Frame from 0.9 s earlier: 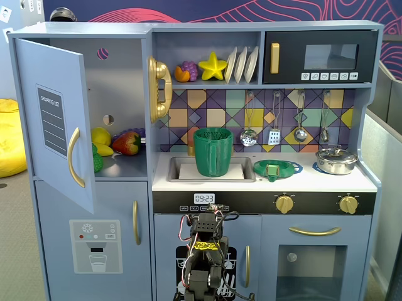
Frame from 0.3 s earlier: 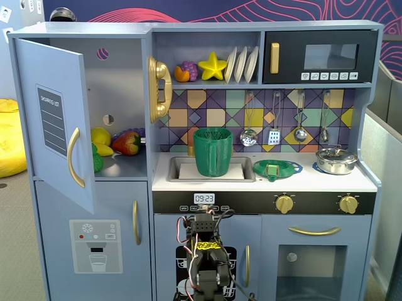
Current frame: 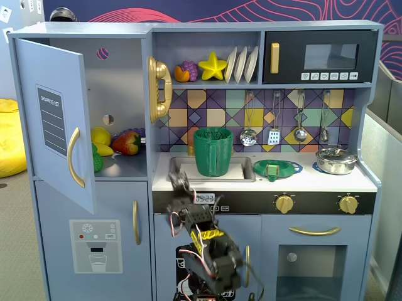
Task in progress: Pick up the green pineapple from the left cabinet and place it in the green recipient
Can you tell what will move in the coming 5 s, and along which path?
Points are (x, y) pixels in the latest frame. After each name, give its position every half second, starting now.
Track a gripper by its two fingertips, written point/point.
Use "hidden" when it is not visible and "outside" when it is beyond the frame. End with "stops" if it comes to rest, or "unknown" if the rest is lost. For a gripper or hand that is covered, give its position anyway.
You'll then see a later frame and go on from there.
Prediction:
green toy pineapple: (94, 159) (94, 159) (94, 159) (94, 159) (93, 158) (93, 158) (93, 157) (102, 154) (110, 155) (168, 157) hidden
gripper: (174, 207)/(174, 207) (138, 172)/(133, 173) (132, 162)/(114, 168) (124, 153)/(107, 160) (114, 150)/(97, 157) (108, 149)/(91, 154) (104, 150)/(87, 155) (103, 150)/(97, 151) (102, 143)/(96, 146) (170, 152)/(163, 154) (212, 117)/(205, 117)

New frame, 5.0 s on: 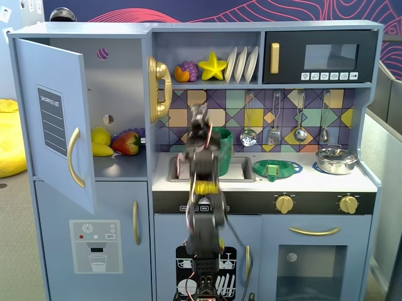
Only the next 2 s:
gripper: (212, 117)/(205, 117) (222, 107)/(210, 108) (221, 106)/(203, 108) (215, 202)/(200, 201) (213, 263)/(198, 260)

